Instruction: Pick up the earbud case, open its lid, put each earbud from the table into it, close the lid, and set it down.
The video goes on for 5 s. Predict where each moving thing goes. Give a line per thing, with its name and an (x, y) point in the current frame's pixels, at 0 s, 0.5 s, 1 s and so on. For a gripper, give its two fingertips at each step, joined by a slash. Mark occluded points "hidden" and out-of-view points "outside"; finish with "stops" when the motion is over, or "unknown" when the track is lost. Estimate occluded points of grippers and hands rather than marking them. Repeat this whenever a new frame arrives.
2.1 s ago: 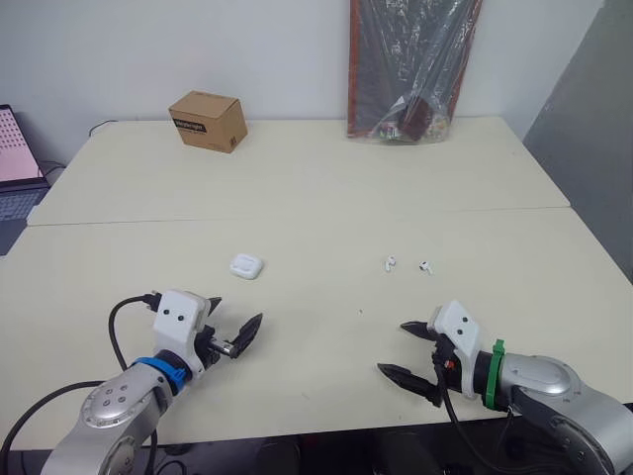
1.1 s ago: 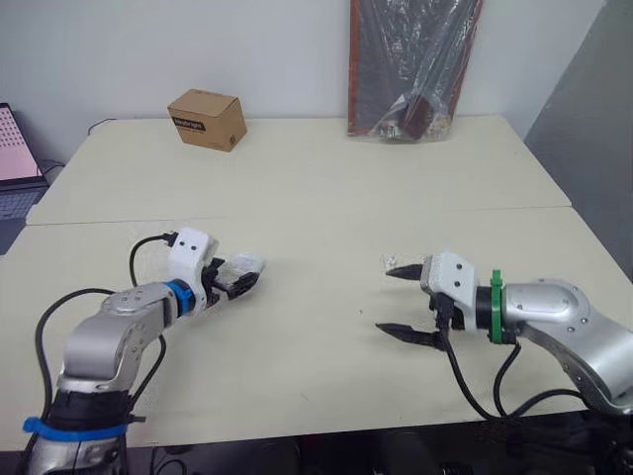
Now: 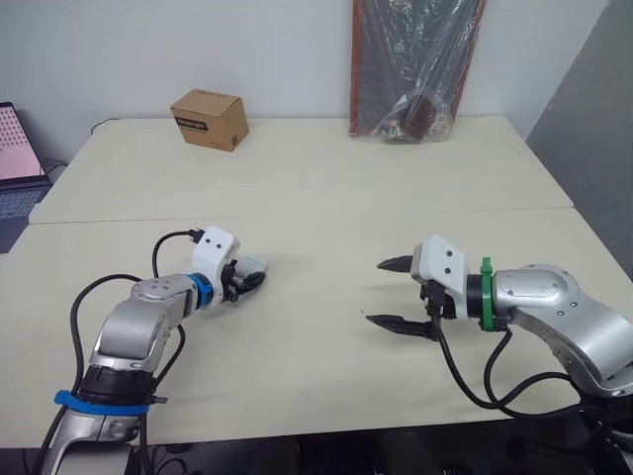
white earbud case: (250, 266) (278, 253) (306, 241) (329, 232) (329, 238) (330, 244) (333, 261) (330, 281) (326, 288) stops
left gripper: (238, 260)/(266, 273) (271, 243)/(293, 265) (303, 225)/(319, 257) (327, 212)/(339, 253) (323, 220)/(335, 264) (318, 228)/(331, 275) (311, 250)/(320, 291) (313, 269)/(317, 299) (316, 277)/(318, 298) stops
right gripper: (377, 266)/(365, 317) (355, 255)/(346, 288) (334, 244)/(327, 259) (317, 236)/(312, 237) (320, 242)/(316, 244) (323, 248)/(320, 251) (332, 259)/(327, 272) (332, 272)/(327, 293) (329, 278)/(324, 299) stops

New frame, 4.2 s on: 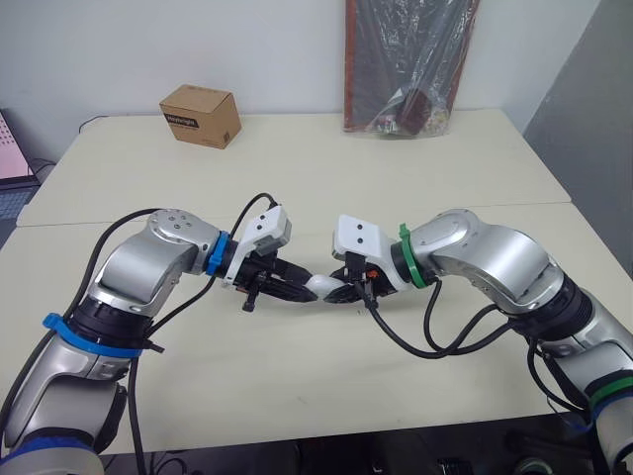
white earbud case: (326, 288) (324, 288) (325, 287) (326, 278) (320, 265) (315, 264) (310, 255) (305, 244) stops
left gripper: (316, 280)/(318, 298) (316, 281)/(318, 298) (320, 280)/(321, 298) (322, 272)/(326, 290) (317, 262)/(323, 278) (312, 263)/(319, 278) (307, 257)/(314, 270) (301, 248)/(309, 260) stops
right gripper: (328, 278)/(323, 300) (326, 279)/(321, 301) (323, 277)/(319, 303) (327, 262)/(322, 292) (333, 243)/(324, 271) (326, 236)/(315, 263) (356, 231)/(339, 257) (396, 226)/(372, 251) (397, 240)/(373, 259) (395, 253)/(378, 264) (390, 257)/(383, 264)

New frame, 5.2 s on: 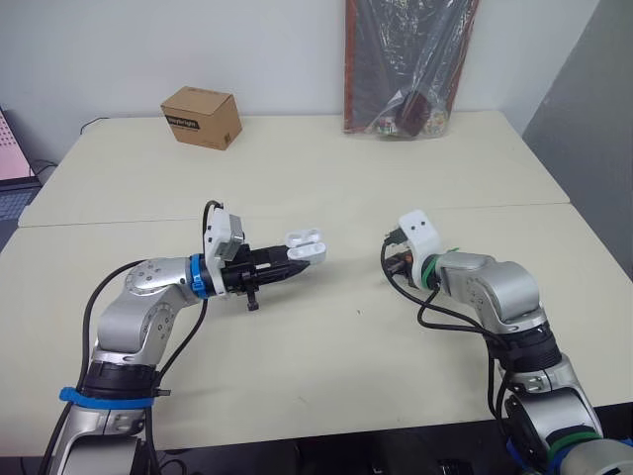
white earbud: hidden (384, 308) (411, 327) (416, 315) (417, 313) (417, 313) (417, 313) (417, 313) (417, 313) (418, 312) (409, 305)
right gripper: (389, 258)/(383, 263) (381, 302)/(380, 314) (405, 324)/(409, 333) (410, 312)/(416, 322) (404, 305)/(415, 322) (408, 302)/(418, 326) (411, 300)/(421, 327) (412, 300)/(421, 323) (413, 302)/(420, 322) (415, 306)/(419, 319) (406, 302)/(408, 312)

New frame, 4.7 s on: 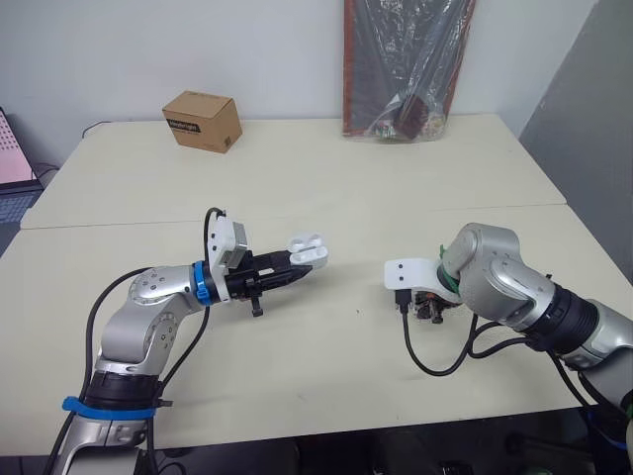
white earbud case: (309, 251) (308, 248) (307, 245) (306, 241) (305, 240) (310, 229) (312, 223) (313, 211) (313, 203) stops
white earbud: (418, 311) (403, 302) (387, 293) (372, 284) (327, 210) (308, 213) (301, 214) (303, 208) (304, 202) stops
left gripper: (305, 254)/(314, 266) (304, 251)/(313, 263) (303, 248)/(313, 260) (303, 245)/(313, 256) (302, 243)/(312, 254) (306, 232)/(316, 243) (308, 226)/(318, 237) (310, 215)/(321, 225) (311, 207)/(323, 217) stops
right gripper: (415, 308)/(418, 317) (401, 299)/(402, 308) (386, 289)/(385, 300) (371, 280)/(369, 292) (326, 207)/(318, 216) (308, 209)/(299, 219) (302, 210)/(294, 219) (305, 203)/(297, 211) (307, 198)/(297, 204) (308, 196)/(294, 203) (311, 193)/(283, 205)

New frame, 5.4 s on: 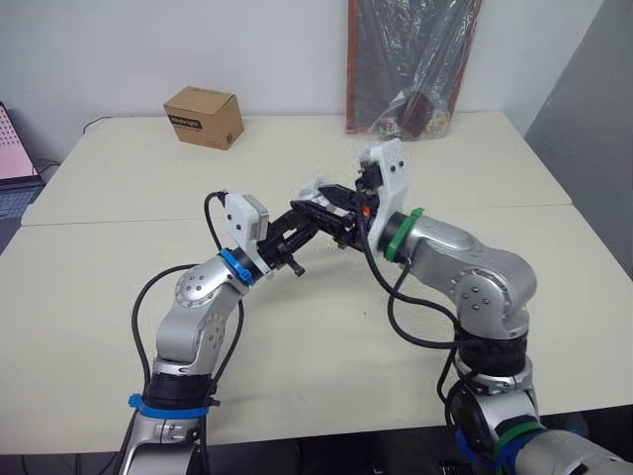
white earbud case: (315, 199) (302, 215) (292, 232) (291, 250) (291, 247) (292, 243) stops
white earbud: (307, 201) (295, 218) (285, 237) (283, 255) (283, 252) (285, 248) (286, 246) stops
left gripper: (312, 204)/(323, 215) (299, 218)/(311, 229) (289, 234)/(300, 245) (288, 253)/(299, 264) (287, 249)/(298, 260) (288, 245)/(299, 256) stops
right gripper: (318, 188)/(290, 203) (362, 219)/(338, 236) (398, 249)/(377, 266) (405, 266)/(384, 281) (405, 267)/(384, 282) (405, 267)/(384, 282) (405, 267)/(384, 282) (405, 267)/(384, 282) (405, 267)/(384, 282) (409, 264)/(387, 278) (419, 255)/(397, 267)

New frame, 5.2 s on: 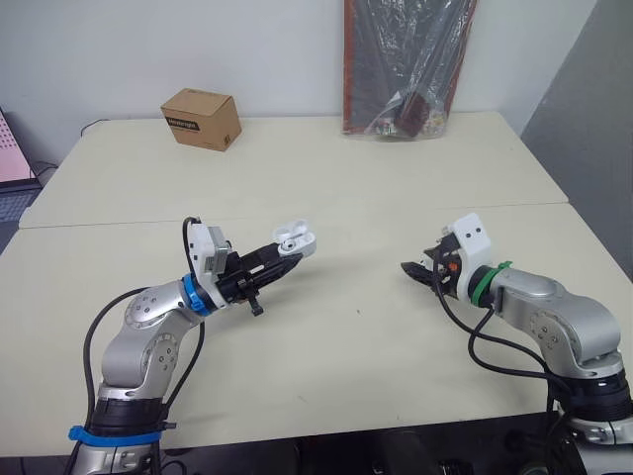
white earbud: (422, 265) hidden hidden hidden (421, 298) (434, 319) stops
right gripper: (423, 251)/(401, 263) (435, 250)/(411, 262) (429, 258)/(414, 265) (423, 269)/(416, 276) (418, 294)/(417, 305) (428, 315)/(431, 328) (429, 307)/(434, 330) (430, 306)/(436, 332) (430, 310)/(436, 335) (431, 315)/(435, 334) (433, 319)/(435, 330)

